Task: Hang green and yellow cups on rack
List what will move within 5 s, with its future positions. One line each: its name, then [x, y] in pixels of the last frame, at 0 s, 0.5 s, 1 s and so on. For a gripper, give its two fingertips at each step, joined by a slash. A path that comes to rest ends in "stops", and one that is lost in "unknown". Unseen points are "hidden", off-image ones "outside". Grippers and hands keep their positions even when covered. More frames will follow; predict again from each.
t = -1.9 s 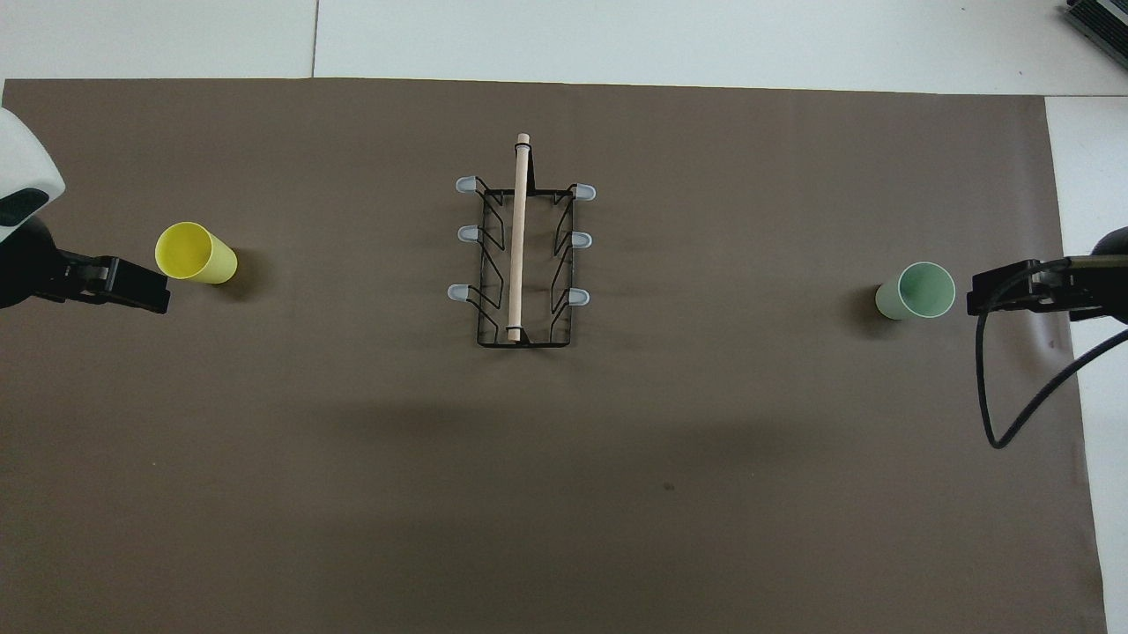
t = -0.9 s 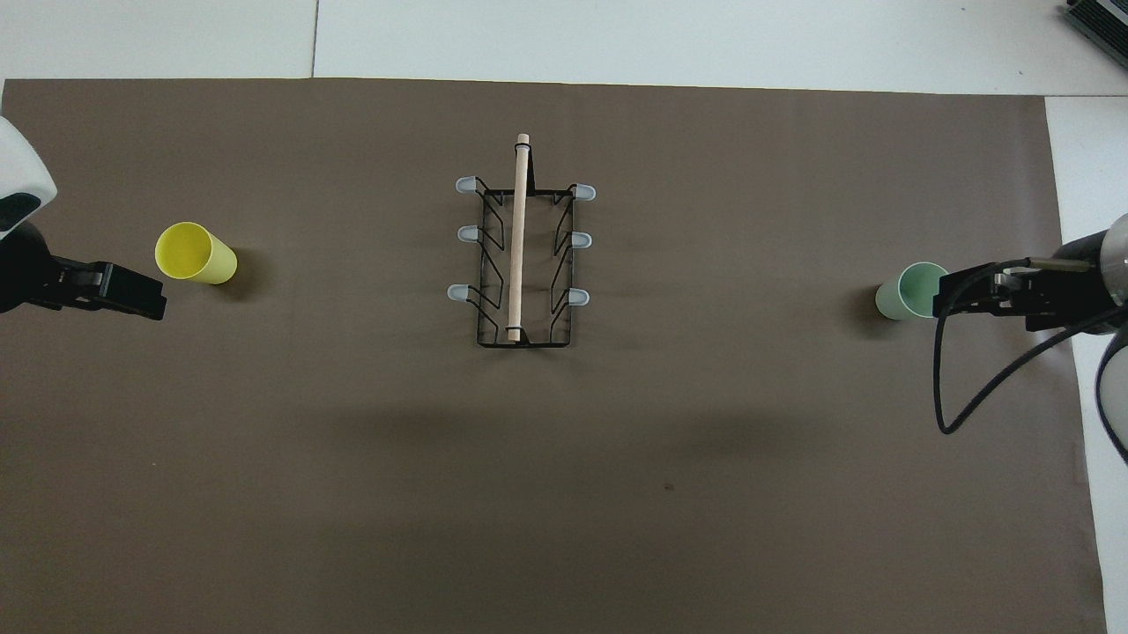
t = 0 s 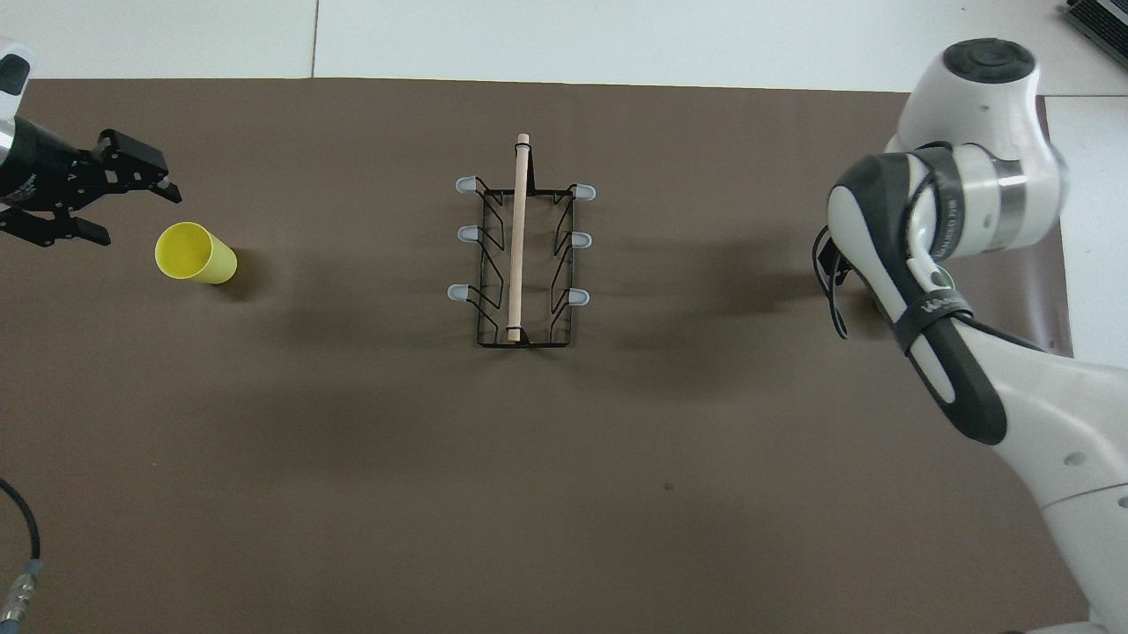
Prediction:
yellow cup: [196, 252] [196, 252] [196, 252] [196, 252] [199, 251] [209, 246] [231, 229] [241, 201] [238, 187] [284, 219] [342, 244]
green cup: hidden [916, 291] [916, 291] [916, 291] [923, 293] [927, 287] hidden [804, 245] [783, 211] [758, 223] [702, 221]
robot's left gripper: [170, 194]/[104, 234] [152, 168]/[116, 229] [149, 165]/[137, 229] [159, 213]/[163, 270] [177, 222]/[190, 277] [213, 224]/[227, 278] [234, 219]/[245, 262] [241, 186]/[247, 230] [227, 158]/[221, 207] [281, 191]/[249, 234] [357, 207]/[315, 244]
robot's right gripper: [902, 258]/[840, 276] [893, 249]/[863, 302] [883, 253]/[883, 313] [896, 258]/[901, 317] [916, 269]/[922, 318] [926, 267]/[920, 311] [891, 251]/[867, 293] [825, 240]/[792, 271] [782, 193]/[753, 218] [755, 212]/[740, 249] [688, 199]/[665, 239]

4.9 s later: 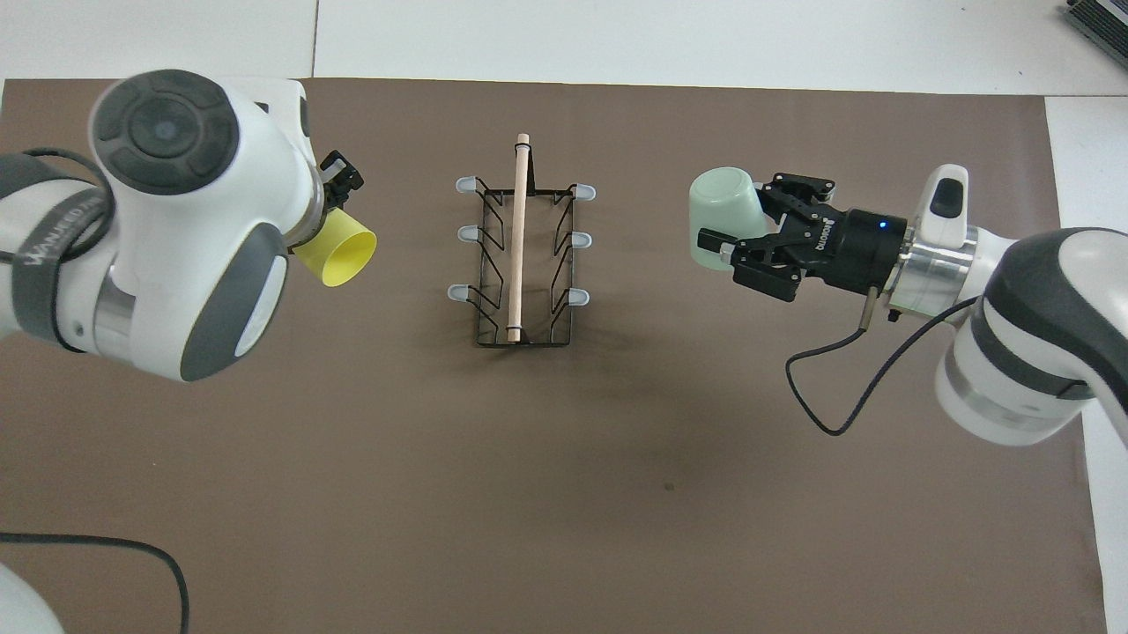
yellow cup: [333, 245] [365, 243] [392, 248] [410, 262] [430, 276] [450, 288] [462, 293] stops
green cup: [726, 217] [644, 233] [591, 248] [576, 265] [572, 283] [572, 298] stops
robot's left gripper: [332, 205]/[292, 243] [390, 205]/[348, 238] [412, 220]/[367, 249] [432, 237]/[389, 266] [443, 247]/[401, 274] [461, 261]/[421, 287] [465, 249]/[403, 289] [418, 246]/[346, 277] [358, 253]/[275, 270] [232, 263]/[141, 263] [150, 278]/[56, 263]
robot's right gripper: [721, 195]/[701, 236] [632, 209]/[606, 248] [594, 221]/[565, 260] [579, 238]/[553, 276] [569, 264]/[545, 302] [583, 260]/[549, 312] [605, 238]/[566, 293] [690, 211]/[652, 274] [802, 203]/[775, 271] [869, 202]/[849, 270] [908, 204]/[873, 269]

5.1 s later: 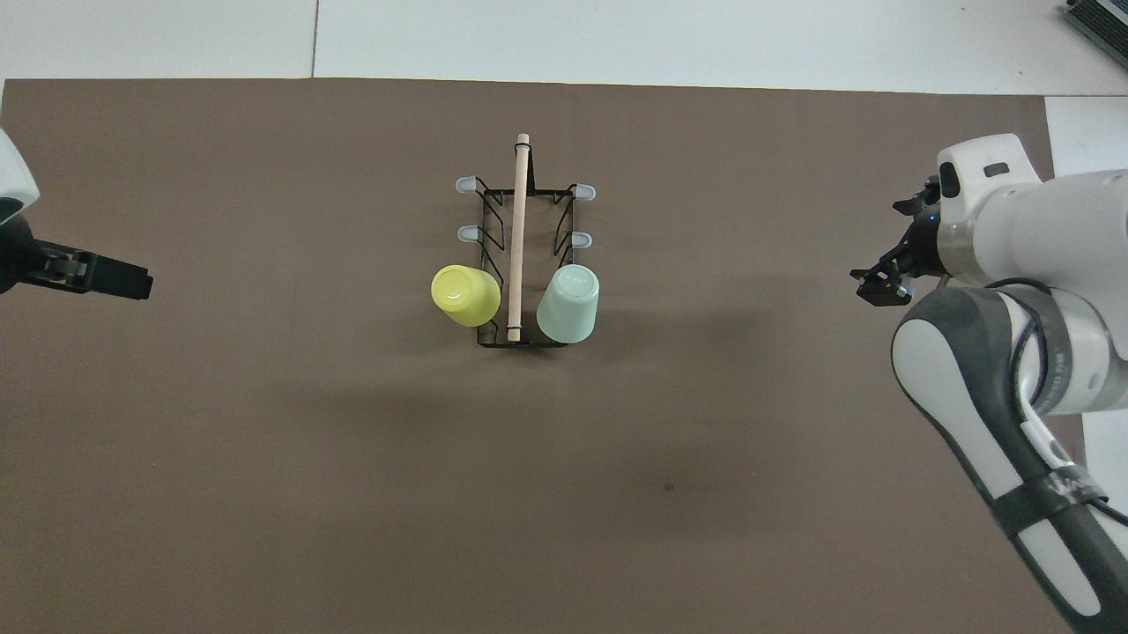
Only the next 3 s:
robot's left gripper: [139, 286]/[46, 270] [156, 303]/[63, 283] [156, 317]/[64, 298] [141, 320]/[46, 301] [129, 319]/[31, 304] [122, 321]/[25, 308] [119, 322]/[22, 311]
robot's right gripper: [898, 211]/[858, 272] [890, 249]/[822, 283] [1034, 292]/[946, 309] [1071, 325]/[980, 323] [1068, 318]/[974, 313] [1040, 316]/[946, 303] [1057, 299]/[963, 292]

